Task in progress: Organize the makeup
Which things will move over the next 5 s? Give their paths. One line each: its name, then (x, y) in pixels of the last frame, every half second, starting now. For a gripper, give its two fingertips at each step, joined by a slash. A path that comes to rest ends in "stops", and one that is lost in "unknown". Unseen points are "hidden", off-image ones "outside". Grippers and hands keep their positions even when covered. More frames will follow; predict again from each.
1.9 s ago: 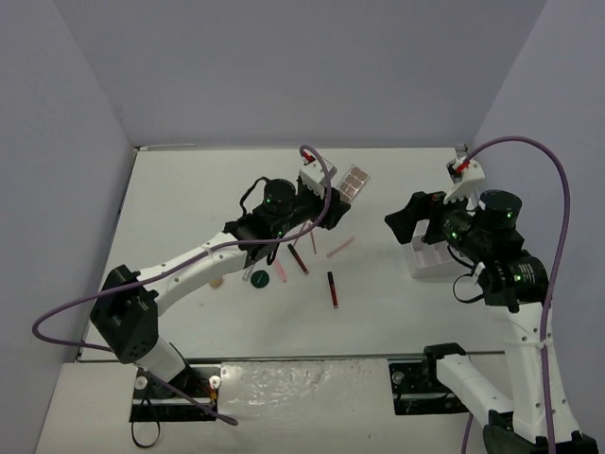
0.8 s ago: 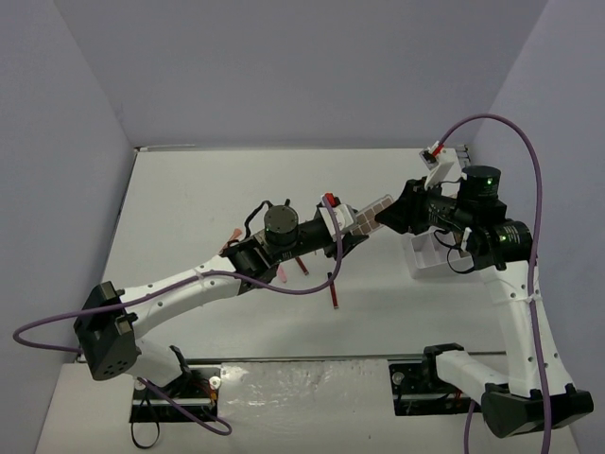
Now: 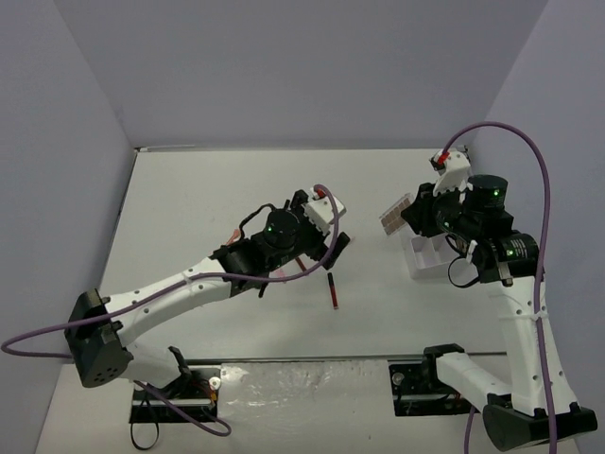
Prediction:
eyeshadow palette: (398, 215) hidden hidden (467, 242) (466, 242) (464, 242) hidden hidden (461, 241) hidden hidden
robot's left gripper: (320, 213)/(347, 242) (184, 222)/(224, 228) (173, 249)/(212, 254) (168, 249)/(208, 253) (168, 248)/(208, 253) (168, 248)/(208, 253) (168, 249)/(208, 253) (167, 249)/(207, 253) (167, 249)/(207, 253) (165, 248)/(205, 252) (162, 249)/(201, 251)
robot's right gripper: (404, 211)/(408, 210) (446, 214)/(451, 213) (467, 218)/(473, 217) (473, 217)/(478, 216) (463, 214)/(469, 214) (469, 215)/(474, 215) (468, 219)/(473, 218) (465, 227)/(470, 227) (455, 226)/(478, 225) (396, 207)/(428, 204) (317, 251)/(341, 242)

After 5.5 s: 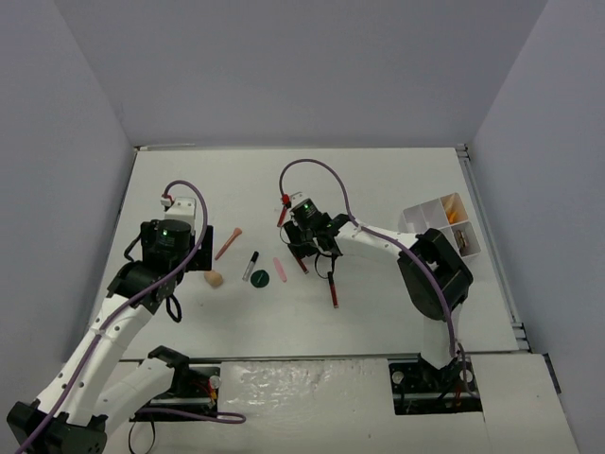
dark red lip gloss with black cap: (298, 259) (298, 259) (298, 259) hidden hidden hidden hidden hidden (425, 221) stops
robot's right gripper: (298, 253)/(309, 247) (289, 258)/(297, 253) (290, 257)/(293, 255) (343, 215)/(347, 214) (425, 196)/(430, 196) (434, 200)/(438, 200) (429, 207)/(435, 207) (407, 192)/(430, 192) (337, 239)/(365, 235) (322, 274)/(338, 271) (323, 283)/(332, 282)

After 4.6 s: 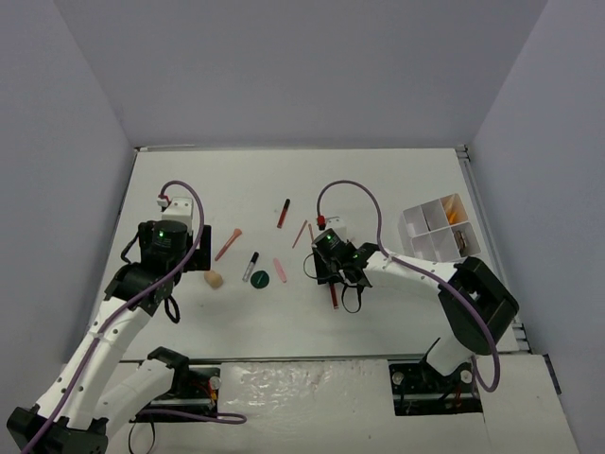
red lip gloss with black cap: (333, 289) (331, 292) (332, 290) hidden hidden hidden hidden hidden (432, 217) stops
robot's left gripper: (161, 249)/(201, 251) (161, 249)/(201, 251) (160, 249)/(200, 251) (160, 249)/(200, 251) (159, 249)/(199, 250) (159, 249)/(199, 250) (166, 248)/(205, 250) (217, 225)/(250, 226) (266, 216)/(293, 219) (274, 219)/(291, 222) (279, 221)/(285, 222)
robot's right gripper: (322, 275)/(336, 272) (324, 284)/(332, 282) (330, 269)/(334, 269) (421, 186)/(425, 187) (442, 189)/(446, 189) (430, 199)/(439, 200) (391, 191)/(417, 193) (387, 208)/(421, 212) (378, 230)/(410, 232) (376, 233)/(407, 235) (375, 235)/(406, 236)

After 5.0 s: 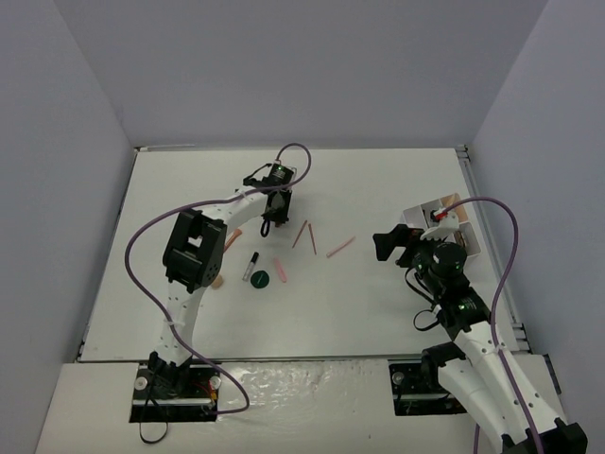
red lip gloss with black cap: (283, 213) hidden (335, 204) (347, 207) (348, 207) (349, 208) hidden hidden hidden hidden (426, 218)
robot's left gripper: (280, 222)/(284, 222) (285, 224)/(288, 225) (331, 218)/(334, 220) (339, 220)/(342, 222) (341, 219)/(344, 221) (325, 214)/(352, 230) (219, 212)/(256, 213) (164, 246)/(204, 245) (158, 250)/(198, 247) stops
robot's right gripper: (375, 235)/(406, 236) (362, 226)/(389, 227) (346, 203)/(367, 203) (340, 202)/(354, 202) (344, 204)/(348, 204) (354, 208)/(357, 208) (414, 197)/(419, 197) (434, 196)/(439, 197) (432, 204)/(438, 205) (411, 203)/(432, 205) (307, 253)/(326, 245)

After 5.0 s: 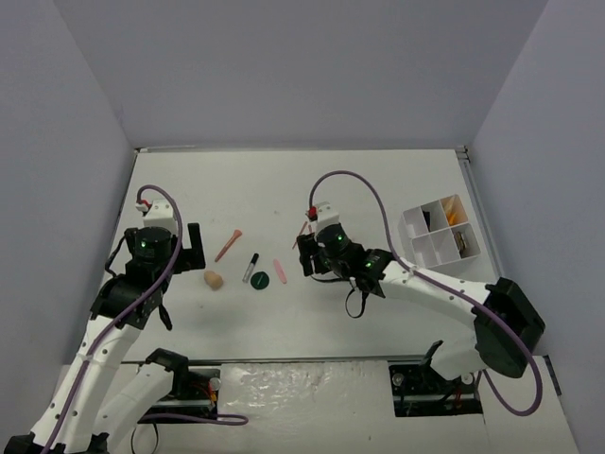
clear tube with black cap: (251, 267) (251, 267) hidden hidden hidden (268, 235) (304, 236) (316, 242) (319, 240) hidden hidden
robot's left gripper: (157, 249)/(197, 246) (211, 261)/(244, 268) (234, 267)/(257, 271) (243, 271)/(253, 273) (249, 271)/(253, 272) (261, 240)/(265, 241) (310, 246)/(313, 248) (316, 249)/(319, 251) (311, 245)/(321, 252) (246, 229)/(283, 237) (171, 254)/(209, 250)
robot's right gripper: (303, 257)/(322, 249) (308, 252)/(337, 245) (349, 249)/(380, 245) (357, 255)/(390, 251) (356, 255)/(389, 251) (342, 246)/(372, 240) (310, 233)/(332, 224) (309, 230)/(320, 226) (315, 230)/(318, 229) (377, 205)/(382, 205) (432, 194)/(437, 195)

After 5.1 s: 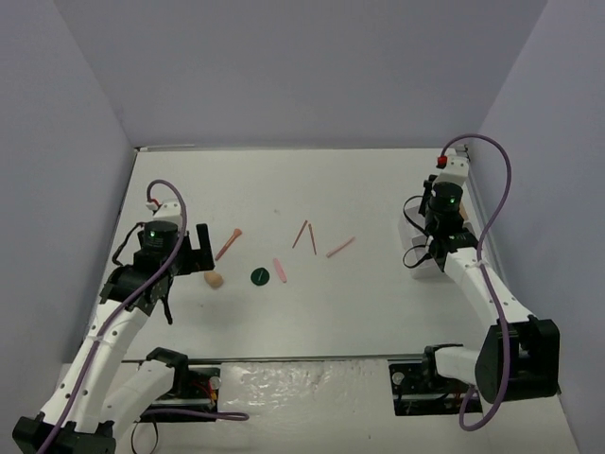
robot's right gripper: (433, 193)/(438, 194) (434, 203)/(439, 203) (421, 202)/(445, 205) (348, 217)/(376, 212) (307, 257)/(332, 247) (284, 277)/(303, 266) (271, 276)/(286, 268) (287, 271)/(291, 269) (381, 214)/(386, 214) (418, 217)/(423, 218) (413, 223)/(417, 223)

